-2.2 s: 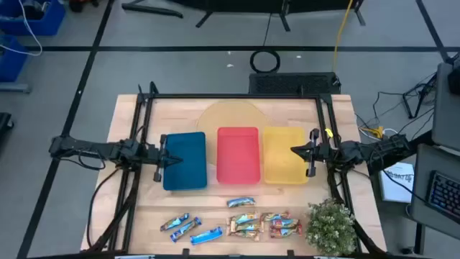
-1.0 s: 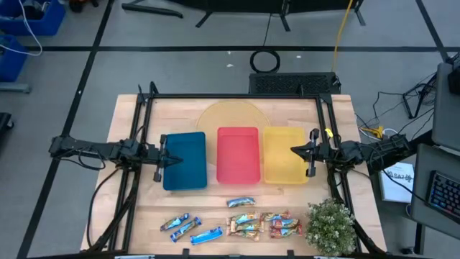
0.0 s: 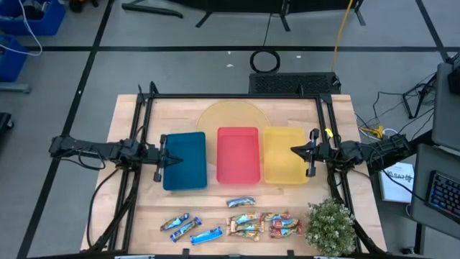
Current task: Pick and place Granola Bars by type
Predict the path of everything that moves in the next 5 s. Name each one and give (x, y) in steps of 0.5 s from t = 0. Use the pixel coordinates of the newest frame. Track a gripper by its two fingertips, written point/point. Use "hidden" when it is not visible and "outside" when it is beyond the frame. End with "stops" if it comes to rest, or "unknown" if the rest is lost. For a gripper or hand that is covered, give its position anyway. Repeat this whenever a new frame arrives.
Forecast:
robot's left gripper: (183, 161)/(183, 162) (183, 160)/(183, 162) (183, 160)/(183, 162) (183, 160)/(183, 162) (183, 160)/(183, 161) (182, 153)/(181, 155) (177, 161)/(177, 163) (176, 183)/(176, 184) (166, 217)/(166, 220) (168, 214)/(170, 228) (170, 213)/(170, 227)

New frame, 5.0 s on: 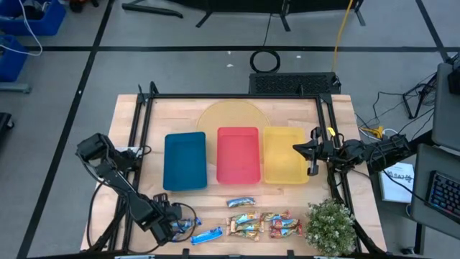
small blue granola bar: (176, 224) (178, 223) (183, 192) (190, 164) hidden (188, 176) stops
robot's left gripper: (170, 214)/(170, 227) (172, 220)/(172, 222) (180, 188)/(180, 190) (180, 166)/(181, 168) (180, 172)/(180, 174) (170, 161)/(170, 173) (170, 190)/(176, 205) (175, 210)/(177, 220) (188, 214)/(188, 215) (185, 195)/(185, 196) (187, 176)/(187, 177)
robot's right gripper: (291, 148)/(291, 148) (291, 148)/(291, 148) (291, 148)/(291, 148) (291, 148)/(291, 148) (291, 148)/(291, 148) (291, 148)/(291, 148) (291, 148)/(291, 148) (291, 148)/(291, 148) (291, 147)/(291, 147) (293, 146)/(293, 146) (282, 139)/(282, 139)

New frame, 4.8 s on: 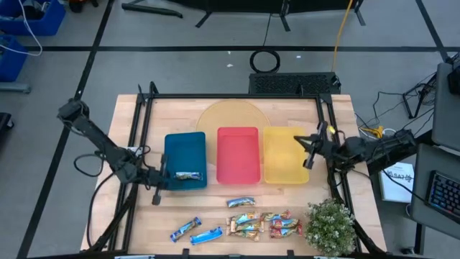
red granola bar: (275, 216) (275, 216) hidden hidden hidden hidden hidden hidden hidden hidden (284, 158)
robot's left gripper: (185, 183)/(185, 183) (189, 169)/(189, 170) stops
robot's right gripper: (295, 135)/(295, 135) (264, 160)/(264, 160) (263, 208)/(262, 200) (267, 219)/(265, 207) (272, 218)/(270, 209) (268, 211)/(267, 209) (272, 160)/(271, 158) (277, 159)/(276, 157) (277, 163)/(276, 157) (280, 156)/(279, 147) (279, 173)/(279, 173)

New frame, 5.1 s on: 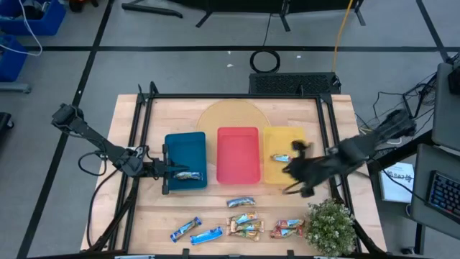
long blue granola bar: (185, 229) (185, 229) (185, 229) (185, 229) (185, 229) (185, 229) (185, 229) (185, 218) (184, 199) (184, 180) (184, 168)
robot's left gripper: (190, 168)/(190, 170) (190, 168)/(190, 170) (189, 166)/(189, 167) (195, 172)/(195, 173) (190, 213)/(190, 213) (176, 224)/(177, 235) (179, 221)/(182, 239) (179, 222)/(182, 235) (178, 227)/(178, 229) (175, 172)/(175, 174) (177, 167)/(177, 169)
robot's right gripper: (283, 169)/(283, 168) (293, 154)/(293, 154) (286, 161)/(286, 161) (284, 158)/(284, 158) (286, 164)/(286, 164) stops

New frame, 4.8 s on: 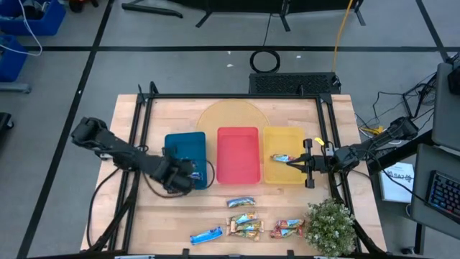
robot's left gripper: (176, 166)/(176, 167) (181, 171)/(181, 173) (177, 168)/(178, 176) (182, 172)/(182, 177) (182, 162)/(182, 162) (183, 160)/(183, 160) (184, 152)/(184, 155) stops
robot's right gripper: (286, 163)/(286, 163) (286, 163)/(286, 163) (286, 163)/(286, 163) (287, 168)/(287, 168) (287, 168)/(287, 168) (289, 157)/(289, 157) (281, 137)/(281, 137) (246, 185)/(246, 185) (255, 234)/(255, 233) (270, 242)/(269, 233) (280, 240)/(281, 231)

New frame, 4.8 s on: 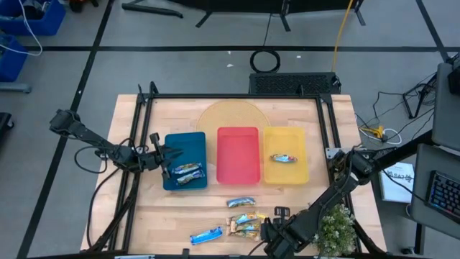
robot's left gripper: (183, 150)/(184, 153) (183, 150)/(184, 153) (183, 150)/(184, 153) (183, 150)/(184, 153) (183, 150)/(184, 153) (183, 150)/(184, 153) (183, 150)/(184, 153) (183, 151)/(184, 154) (182, 149)/(183, 152) (185, 144)/(185, 146) (209, 193)/(208, 203)
robot's right gripper: (276, 239)/(277, 231) (282, 237)/(283, 230) (281, 236)/(281, 234) (270, 214)/(270, 213) (276, 164)/(276, 164) (282, 169)/(282, 168) (278, 168)/(278, 159) (283, 156)/(283, 155) (289, 157)/(289, 157) (291, 153)/(291, 153) (291, 153)/(291, 153)

